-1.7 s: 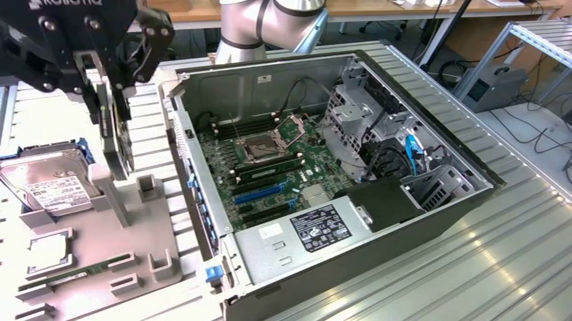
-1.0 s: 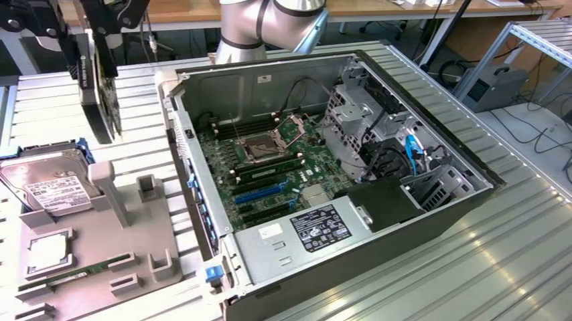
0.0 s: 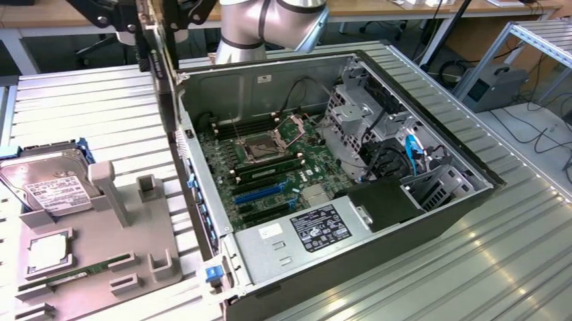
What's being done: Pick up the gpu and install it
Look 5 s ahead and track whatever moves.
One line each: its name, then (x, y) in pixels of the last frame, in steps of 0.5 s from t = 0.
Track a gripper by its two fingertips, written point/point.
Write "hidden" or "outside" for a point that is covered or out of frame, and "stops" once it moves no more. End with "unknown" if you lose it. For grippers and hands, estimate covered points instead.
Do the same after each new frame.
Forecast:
graphics card with black fan: (164, 72) (190, 71) (219, 69) (250, 65) (289, 59) (321, 55) (349, 51) (368, 48) (378, 48) (376, 54) (373, 59)
gripper: (160, 63)/(139, 65) (196, 59)/(177, 61) (220, 56)/(201, 58) (259, 52)/(242, 53) (291, 48)/(275, 50) (325, 45)/(311, 46) (351, 42)/(338, 43) (374, 39)/(362, 40) (389, 38)/(378, 38) (389, 40)/(378, 41) (385, 50)/(374, 51)

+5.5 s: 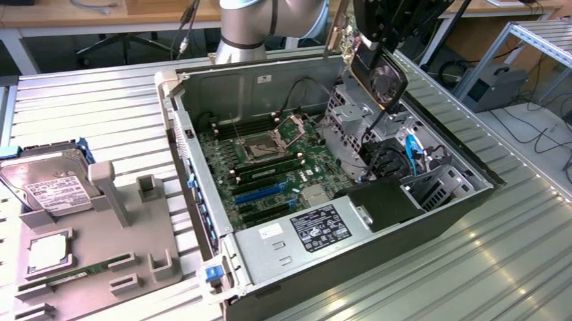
graphics card with black fan: (371, 64) (367, 70) (364, 76) (362, 82) (363, 84) (368, 85) (371, 86) (369, 90) stops
gripper: (381, 57)/(371, 59) (378, 66)/(367, 67) (375, 72)/(364, 74) (371, 81)/(361, 83) (372, 84)/(362, 86) (379, 84)/(369, 85) (380, 85)/(370, 87) (377, 92)/(368, 93) stops

